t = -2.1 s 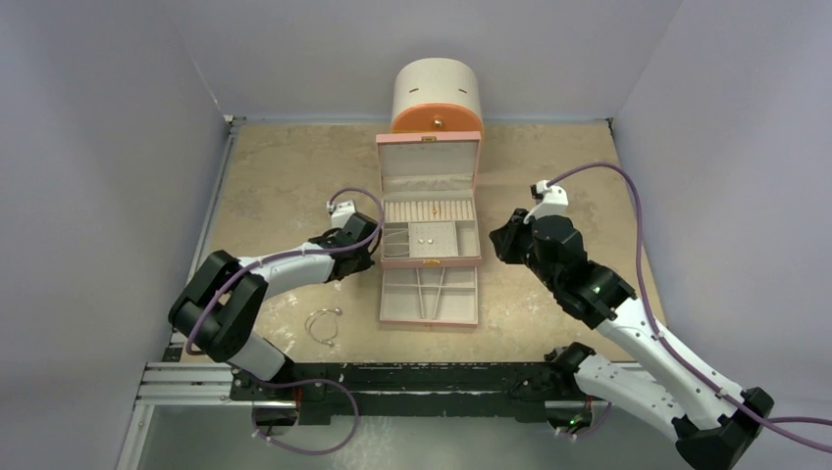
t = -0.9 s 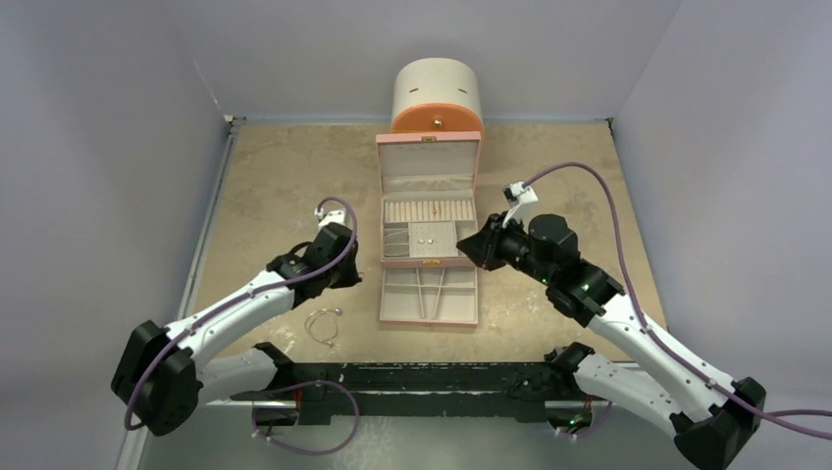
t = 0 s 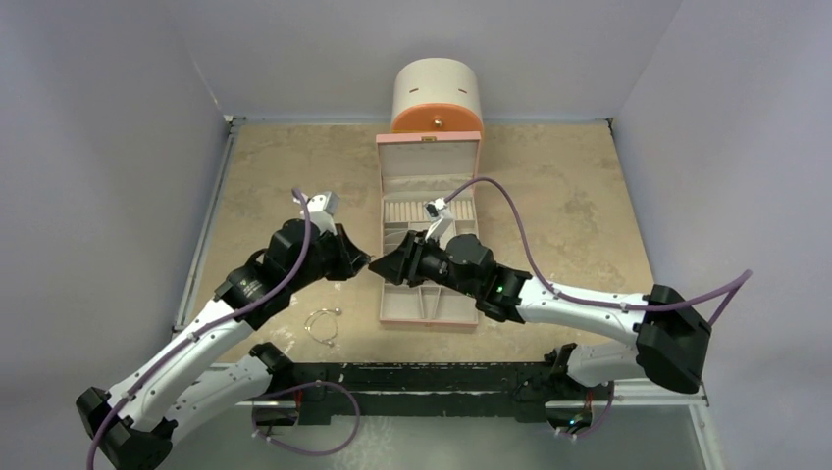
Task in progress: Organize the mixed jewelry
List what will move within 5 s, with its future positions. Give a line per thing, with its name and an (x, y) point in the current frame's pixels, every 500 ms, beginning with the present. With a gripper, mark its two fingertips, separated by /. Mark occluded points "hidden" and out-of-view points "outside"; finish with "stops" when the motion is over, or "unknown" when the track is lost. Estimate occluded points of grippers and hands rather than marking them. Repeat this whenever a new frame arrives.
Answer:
small gold ring: (370, 260) (368, 256) (370, 261) (373, 266) (382, 283) (397, 316) (395, 313) (394, 313) (395, 306) (389, 274) (385, 267)
robot's left gripper: (367, 257)/(368, 257) (367, 254)/(368, 254) (367, 253)/(369, 253) (345, 251)/(360, 250) (373, 276)/(383, 284) (391, 303)/(395, 313) (393, 309)/(394, 314) (393, 312)/(393, 313) (393, 299)/(393, 300) (388, 271)/(388, 271) (380, 262)/(380, 262)
robot's right gripper: (370, 264)/(379, 262) (368, 257)/(374, 257) (370, 256)/(370, 256) (377, 267)/(377, 267) (403, 301)/(403, 301) (399, 315)/(399, 315) (394, 313)/(394, 313) (395, 314)/(395, 314) (397, 312)/(395, 301) (387, 289)/(388, 279) (387, 275)/(386, 265)

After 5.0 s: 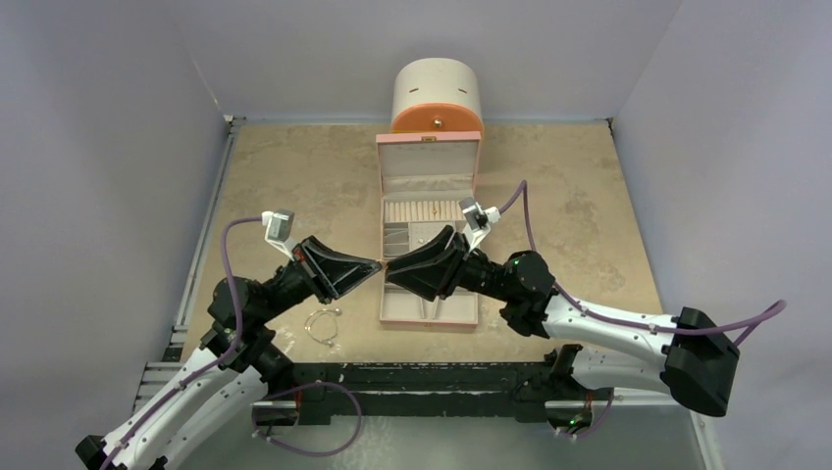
small gold ring: (385, 266) (385, 266) (385, 265) (394, 254) (409, 235) (428, 219) hidden hidden hidden hidden hidden
robot's left gripper: (380, 262)/(380, 262) (379, 261)/(379, 262) (380, 261)/(380, 261) (380, 259)/(380, 260) (356, 248)/(366, 253) (317, 245)/(336, 248) (306, 247)/(328, 250) stops
robot's right gripper: (387, 275)/(386, 265) (385, 269)/(385, 262) (384, 266)/(384, 261) (384, 262)/(384, 262) (397, 247)/(397, 247) (443, 218)/(443, 218) (455, 214)/(455, 214) (450, 210)/(450, 210) stops

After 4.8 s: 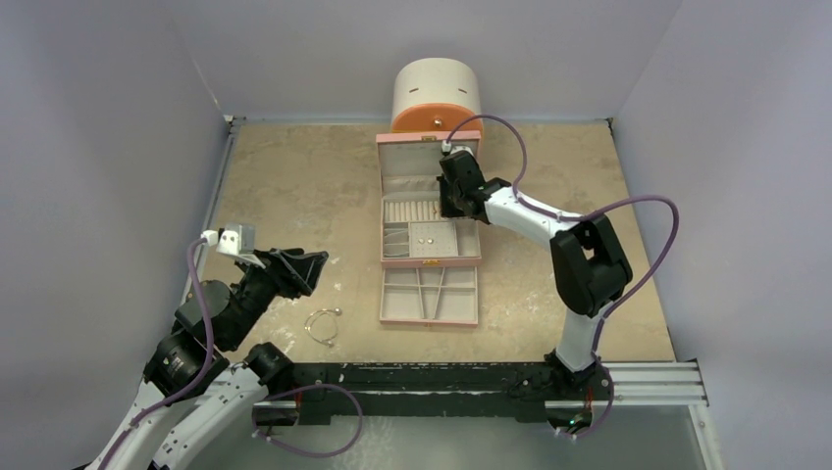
robot's left gripper: (303, 248)/(325, 251) (303, 248)/(325, 251) (305, 247)/(328, 250) (312, 261)/(335, 255) (325, 308)/(341, 297) (329, 314)/(341, 307) (335, 305)/(345, 298) (336, 305)/(345, 299) (334, 311)/(344, 305) stops
robot's right gripper: (447, 209)/(447, 209) (446, 208)/(447, 208) (449, 194)/(456, 194) (464, 203)/(473, 203) (468, 221)/(478, 221) (475, 230)/(485, 229) (477, 232)/(487, 231) stops

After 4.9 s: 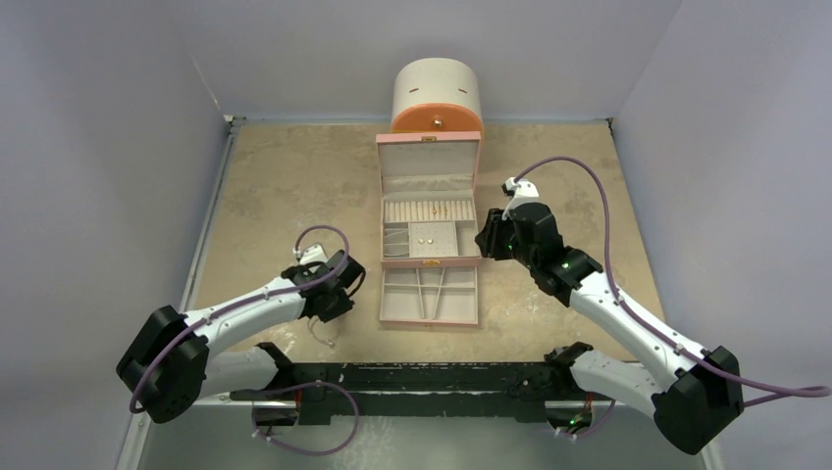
thin silver bracelet: (325, 326) (325, 325) (331, 302) (357, 299) (383, 297) (406, 295) hidden hidden hidden hidden (402, 305)
robot's left gripper: (336, 311)/(343, 307) (336, 309)/(341, 307) (344, 285)/(349, 283) (372, 278)/(378, 278) (411, 289)/(415, 290) (421, 283)/(426, 284) (417, 293)/(422, 294) (420, 300)/(424, 301) (414, 306)/(418, 306) (410, 308)/(417, 310) (406, 303)/(421, 307)
robot's right gripper: (477, 237)/(488, 236) (477, 237)/(488, 236) (482, 239)/(493, 238) (488, 241)/(498, 240) (493, 247)/(504, 246) (495, 250)/(506, 249) stops

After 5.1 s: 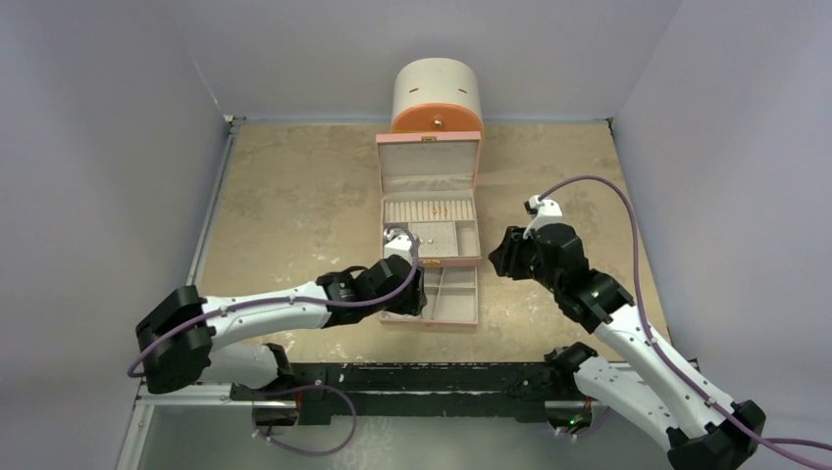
thin silver bracelet: (402, 305) (402, 305) (402, 305) (402, 305) (402, 305) (402, 305) (402, 305) (404, 299) (406, 286) hidden hidden
pink jewelry box drawer: (429, 295) (429, 295) (429, 295) (429, 295) (429, 295) (429, 295) (429, 294) (431, 289) (432, 278) (430, 265) (429, 252)
robot's left gripper: (407, 295)/(424, 299) (385, 247)/(411, 254) (330, 228)/(360, 235) (314, 233)/(345, 239) stops
robot's right gripper: (491, 254)/(504, 253) (481, 259)/(492, 257) (434, 312)/(445, 309) (417, 333)/(431, 332) (422, 326)/(434, 328) (425, 326)/(431, 327) (429, 326)/(430, 326) (431, 322)/(432, 322) (434, 305)/(434, 305) (431, 284)/(432, 284) (423, 270)/(429, 271)

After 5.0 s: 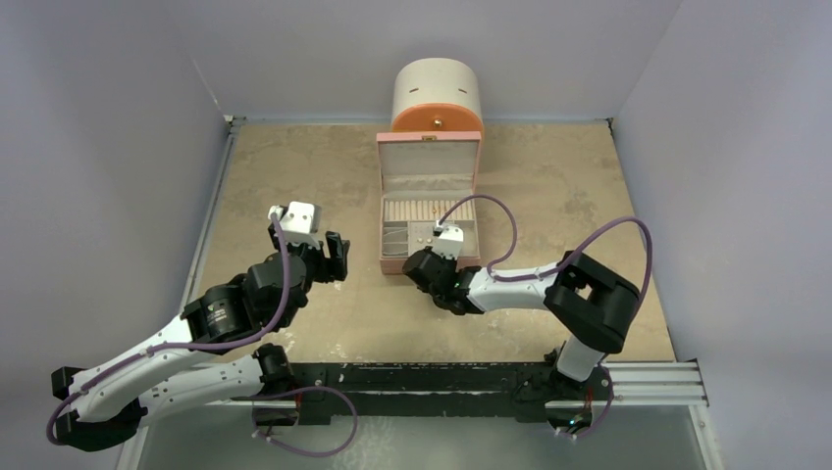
pink jewelry box lid: (429, 161) (429, 160) (429, 160) (429, 160) (429, 160) (429, 160) (429, 160) (429, 161) (429, 177) (429, 206) (428, 218)
robot's right gripper: (424, 271)/(429, 271) (418, 268)/(427, 269) (418, 267)/(430, 268) (434, 264)/(447, 264) (491, 213)/(491, 213) (503, 177)/(503, 177) (494, 152)/(494, 152) (470, 151)/(470, 151) (462, 155)/(462, 155) (463, 161)/(463, 161) (433, 193)/(433, 193)

